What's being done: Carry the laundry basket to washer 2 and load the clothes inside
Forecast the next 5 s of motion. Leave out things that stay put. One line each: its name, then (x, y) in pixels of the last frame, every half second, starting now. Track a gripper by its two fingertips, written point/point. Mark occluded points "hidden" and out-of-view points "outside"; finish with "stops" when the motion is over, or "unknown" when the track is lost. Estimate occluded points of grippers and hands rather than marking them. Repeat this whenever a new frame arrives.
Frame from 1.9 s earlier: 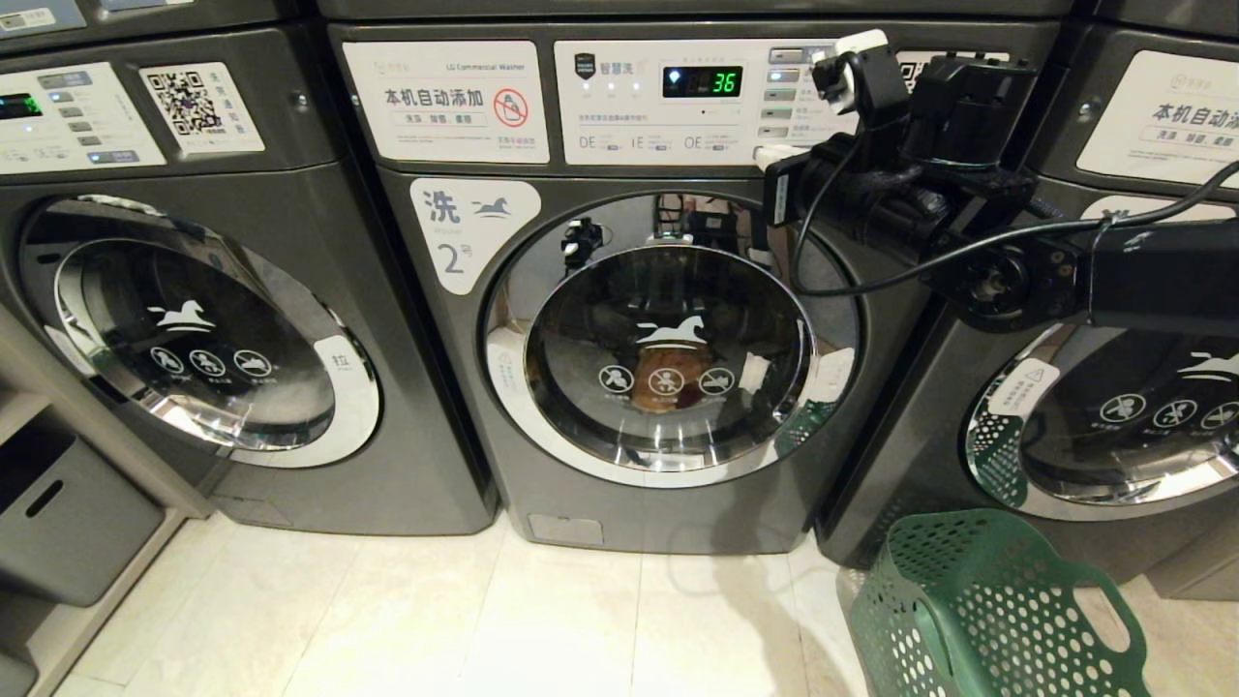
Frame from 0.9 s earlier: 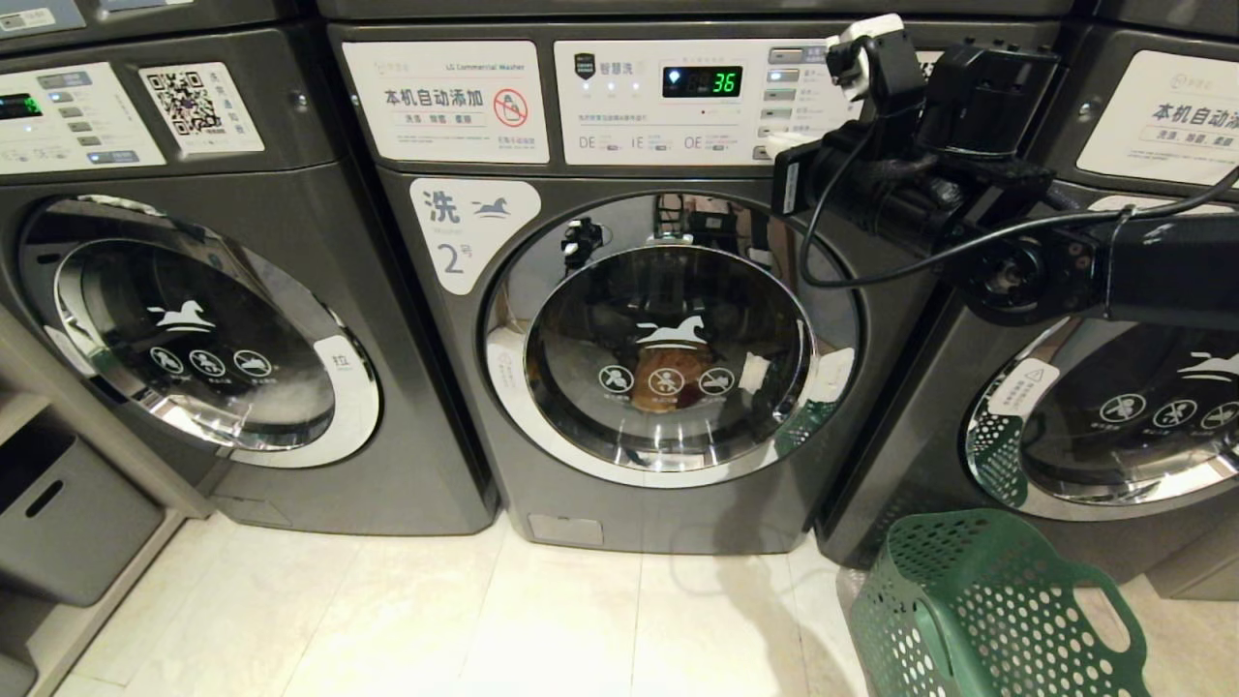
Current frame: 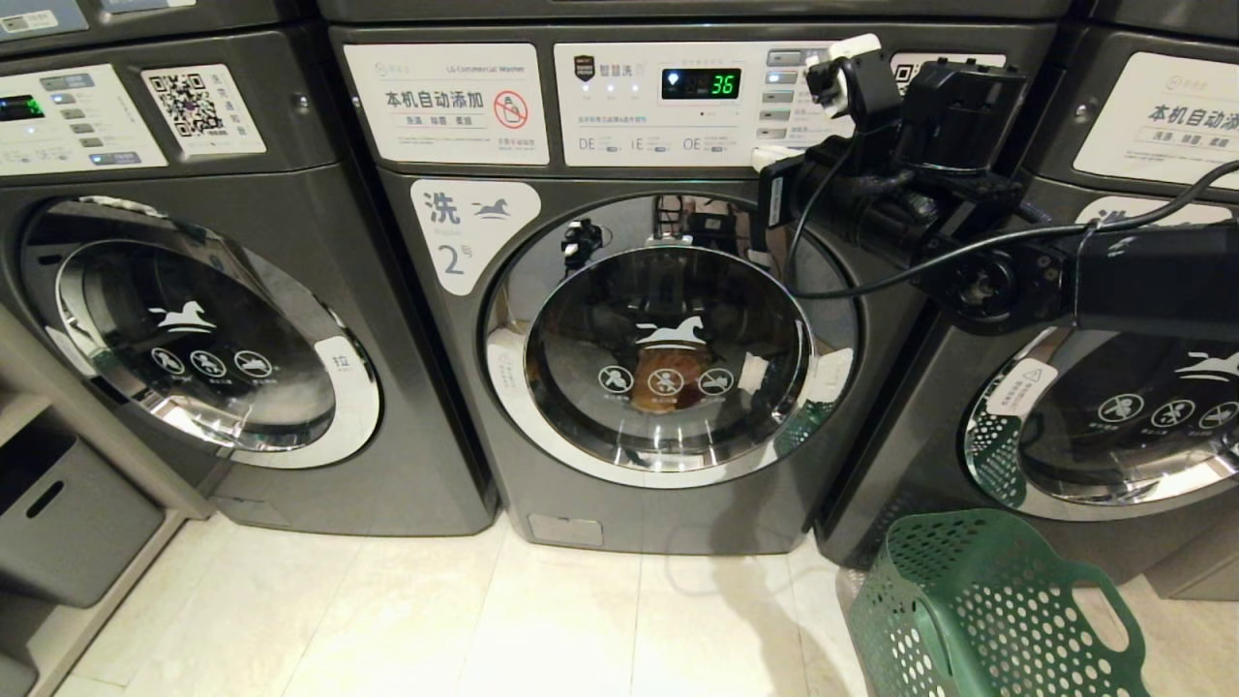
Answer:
robot's right gripper: (770, 154)/(773, 153) (782, 151)/(785, 150) (799, 150)/(802, 149) (799, 155)/(802, 154) (773, 172)/(777, 171) (834, 374)/(837, 373) (1062, 543)/(1066, 542) outside outside stops

